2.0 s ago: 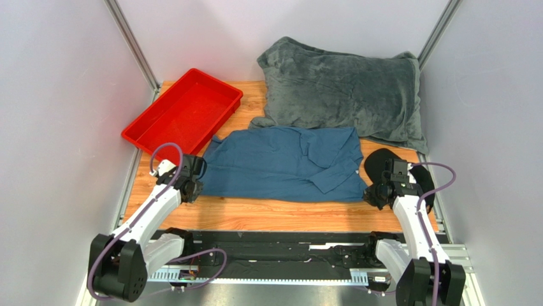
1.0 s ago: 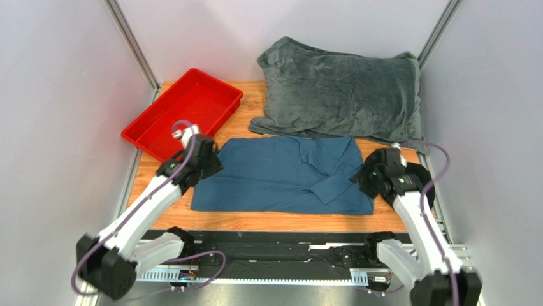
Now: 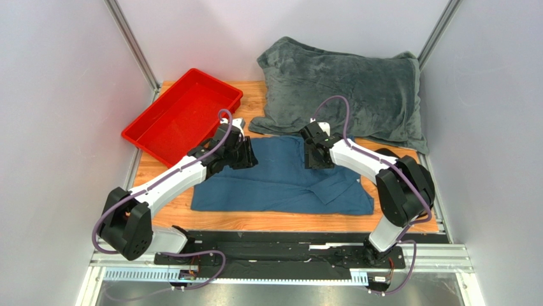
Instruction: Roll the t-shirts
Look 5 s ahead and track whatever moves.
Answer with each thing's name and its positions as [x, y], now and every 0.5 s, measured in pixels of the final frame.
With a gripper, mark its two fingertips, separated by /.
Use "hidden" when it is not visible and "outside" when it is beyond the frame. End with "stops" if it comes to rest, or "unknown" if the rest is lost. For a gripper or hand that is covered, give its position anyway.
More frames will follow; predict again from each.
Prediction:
robot's left gripper: [251, 163]/[257, 162] [252, 164]/[258, 163] [250, 166]/[256, 166] [252, 168]/[258, 168] [263, 171]/[269, 171] [285, 190]/[291, 191] [315, 200]/[320, 203] [321, 203]/[328, 206] [318, 203]/[325, 206] [323, 201]/[325, 202] [325, 201]/[325, 201]
robot's right gripper: [312, 166]/[325, 166] [321, 158]/[321, 158] [327, 123]/[327, 123] [323, 113]/[330, 113] [326, 115]/[335, 115] [336, 126]/[345, 128] [355, 170]/[363, 174] [354, 174]/[361, 179] [356, 173]/[358, 174] [357, 172]/[361, 174] [355, 176]/[361, 179]

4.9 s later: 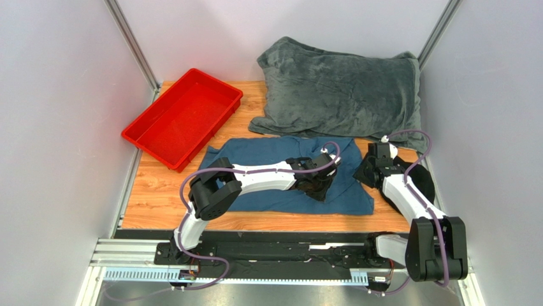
robot's left gripper: [325, 201]/[325, 201] [324, 200]/[324, 200] [321, 186]/[321, 186] [312, 174]/[312, 174] [296, 164]/[302, 164] [272, 152]/[278, 152] [215, 148]/[221, 146] [208, 151]/[213, 149] [208, 149]/[214, 146] [212, 146]/[212, 146] [212, 147]/[212, 147]
robot's right gripper: [356, 175]/[362, 179] [357, 173]/[357, 173] [357, 166]/[357, 166] [350, 154]/[350, 154] [341, 132]/[349, 137] [326, 145]/[336, 149] [332, 149]/[332, 149] [332, 149]/[332, 149] [333, 147]/[333, 147] [331, 145]/[336, 146] [331, 145]/[338, 147]

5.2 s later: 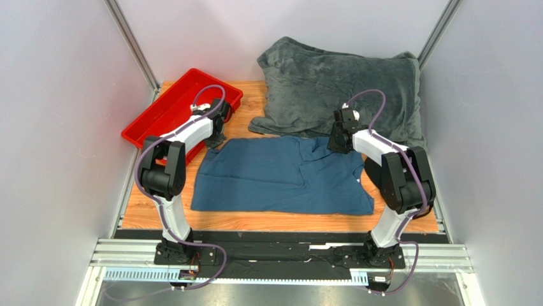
robot's left gripper: [212, 147]/[212, 147] [213, 144]/[213, 144] [210, 137]/[210, 137] [207, 133]/[207, 133] [204, 142]/[204, 142] [200, 148]/[200, 148] [198, 155]/[198, 155] [197, 163]/[197, 163] [198, 171]/[198, 171] [195, 169]/[195, 169] [198, 170]/[206, 165]
robot's right gripper: [331, 148]/[337, 149] [334, 144]/[334, 144] [340, 125]/[340, 125] [347, 125]/[347, 125] [352, 151]/[352, 151] [356, 162]/[356, 162] [358, 174]/[358, 174] [360, 179]/[360, 179] [358, 185]/[358, 185] [357, 187]/[357, 187] [351, 189]/[358, 193]

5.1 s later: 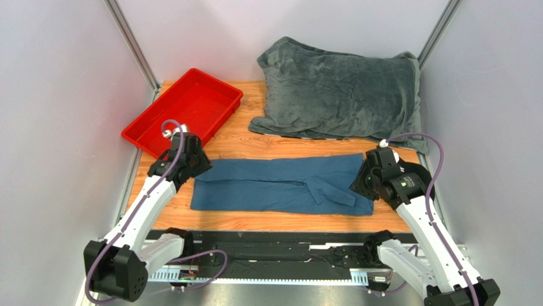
robot's left gripper: [204, 167]/[211, 163] [239, 167]/[244, 166] [232, 163]/[236, 161] [233, 165]/[238, 163] [234, 164]/[239, 162] [251, 167]/[258, 166] [288, 192]/[294, 193] [298, 196]/[303, 197] [302, 196]/[305, 197] stops
robot's right gripper: [351, 188]/[358, 191] [319, 194]/[326, 194] [315, 197]/[323, 196] [316, 197]/[317, 197] [309, 186]/[309, 186] [311, 184]/[322, 184] [340, 202]/[351, 209] [339, 205]/[347, 212] [337, 202]/[343, 209] [340, 205]/[340, 205] [344, 191]/[344, 191]

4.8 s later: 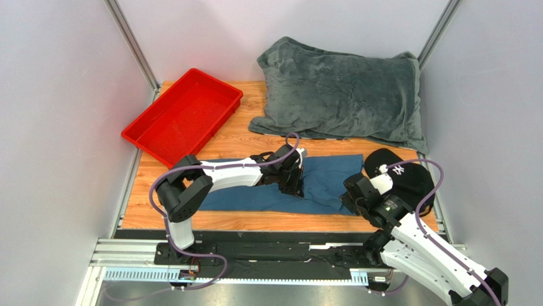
blue t-shirt: [283, 185] [283, 185] [282, 186] [282, 186] [282, 186] [282, 186] [282, 186] [282, 186] [282, 186] [282, 186] [296, 181]
robot's left gripper: [304, 197]/[304, 197] [304, 197]/[304, 197] [301, 201]/[301, 201] [281, 173]/[282, 173] [238, 175]/[238, 175] [229, 170]/[230, 170] [250, 171]/[250, 171] [254, 189]/[255, 189] stops
robot's right gripper: [342, 197]/[342, 197] [346, 194]/[346, 194] [346, 203]/[346, 203] [341, 192]/[350, 198] [314, 188]/[321, 192] [315, 196]/[322, 200] [328, 173]/[336, 179] [349, 171]/[365, 184] [348, 173]/[365, 185] [349, 181]/[351, 182] [358, 156]/[359, 156]

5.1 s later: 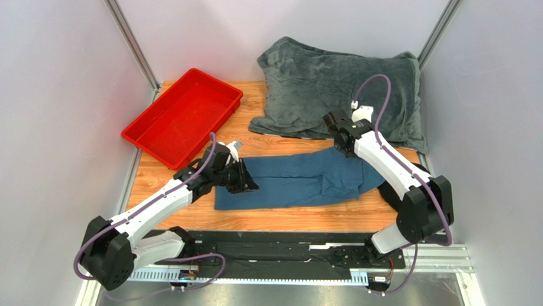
blue t-shirt: [300, 179] [322, 176] [330, 174] [331, 174] [331, 174] [331, 174] [333, 176] [332, 177] stops
robot's left gripper: [258, 188]/[258, 188] [249, 182]/[251, 181] [244, 164]/[248, 163] [228, 162]/[233, 159] [220, 157]/[226, 154] [227, 171]/[232, 168] [234, 181]/[240, 179] [236, 185]/[243, 182] [233, 186]/[241, 183] [239, 184]/[240, 183] [237, 173]/[239, 172]
robot's right gripper: [365, 152]/[365, 152] [383, 140]/[396, 141] [322, 152]/[335, 153] [238, 190]/[250, 188] [236, 201]/[247, 198] [251, 208]/[251, 208] [249, 215]/[249, 215] [247, 211]/[247, 211] [247, 205]/[247, 205] [247, 203]/[247, 203] [249, 195]/[252, 194]

